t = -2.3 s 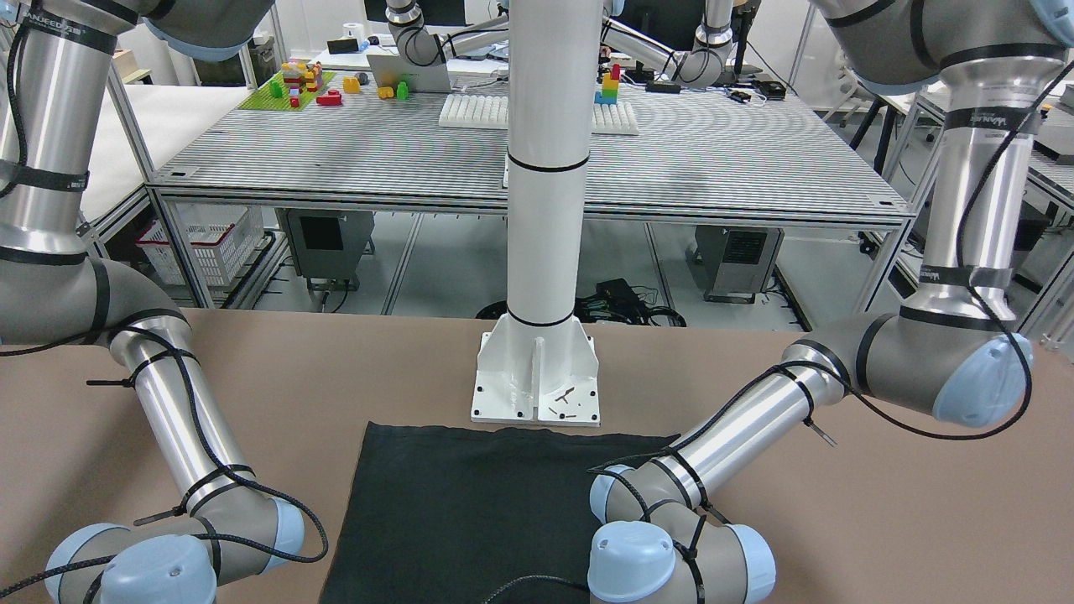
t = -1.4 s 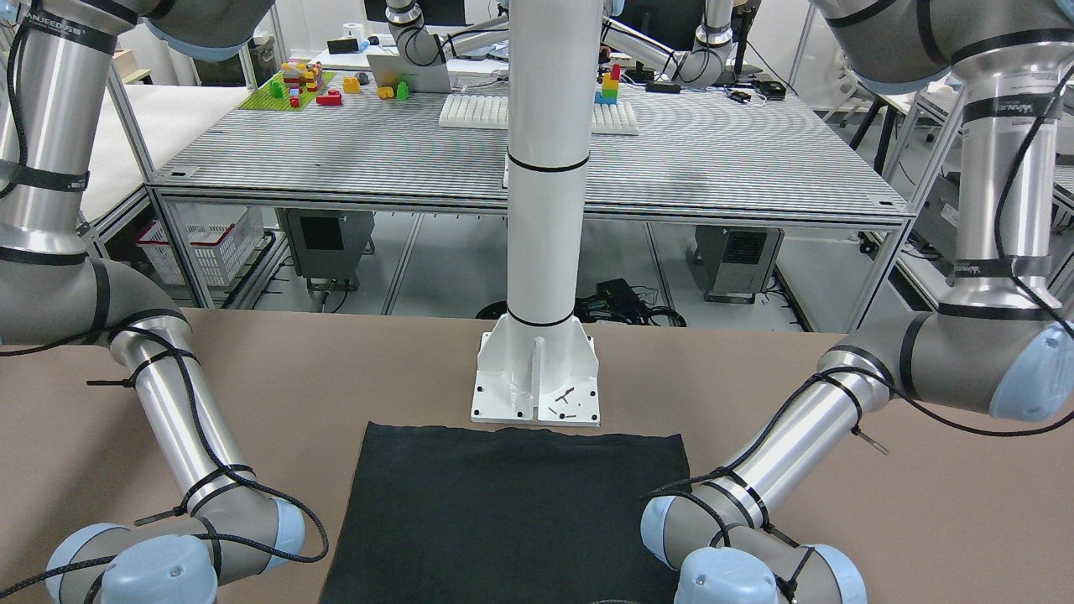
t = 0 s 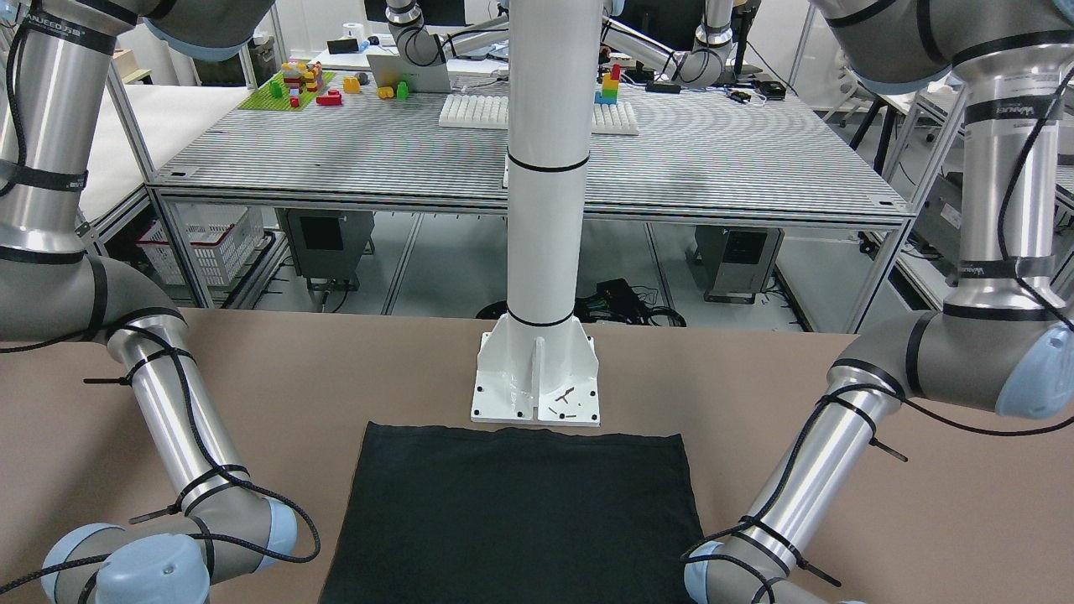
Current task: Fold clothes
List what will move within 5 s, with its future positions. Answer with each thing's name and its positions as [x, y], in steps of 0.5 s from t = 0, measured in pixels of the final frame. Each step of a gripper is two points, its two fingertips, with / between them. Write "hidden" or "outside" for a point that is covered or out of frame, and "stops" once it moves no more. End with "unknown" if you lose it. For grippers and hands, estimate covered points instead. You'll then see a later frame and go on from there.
black folded garment: [522, 517] [536, 525] [550, 534] stops

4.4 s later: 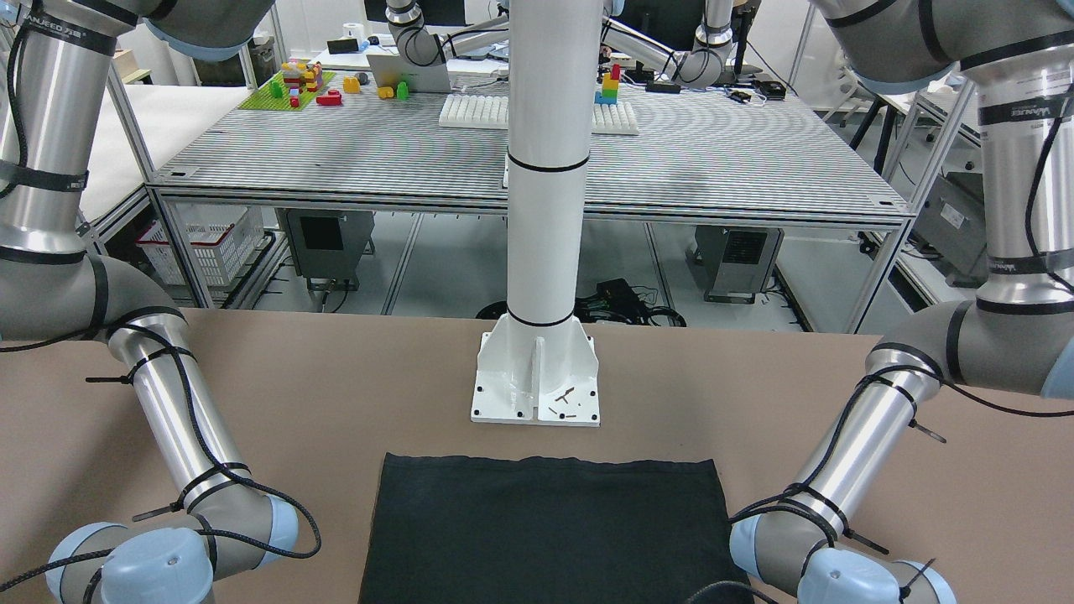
left gripper: outside outside outside outside outside [319, 596]/[260, 602] [340, 551]/[287, 560] [380, 469]/[336, 481] [416, 439]/[372, 451] [417, 445]/[373, 456] [416, 454]/[373, 463]

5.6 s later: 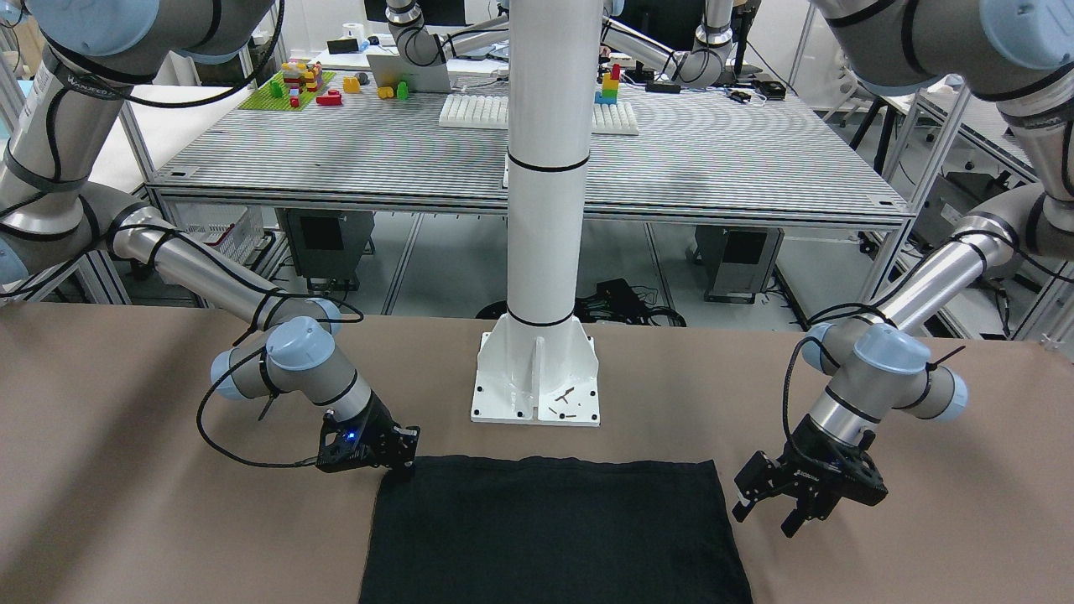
left gripper: [408, 475]/[401, 463] [407, 473]/[381, 473] [405, 469]/[365, 478] [402, 463]/[359, 474] [401, 464]/[366, 472] [401, 467]/[378, 470] [401, 471]/[391, 468] [404, 471]/[396, 467] stops
right gripper: [737, 518]/[785, 535] [733, 521]/[779, 539] [729, 523]/[774, 542] [726, 522]/[771, 542] [724, 522]/[770, 543] [723, 523]/[769, 544] [722, 523]/[769, 545] [704, 499]/[749, 518] [683, 470]/[726, 485] stops

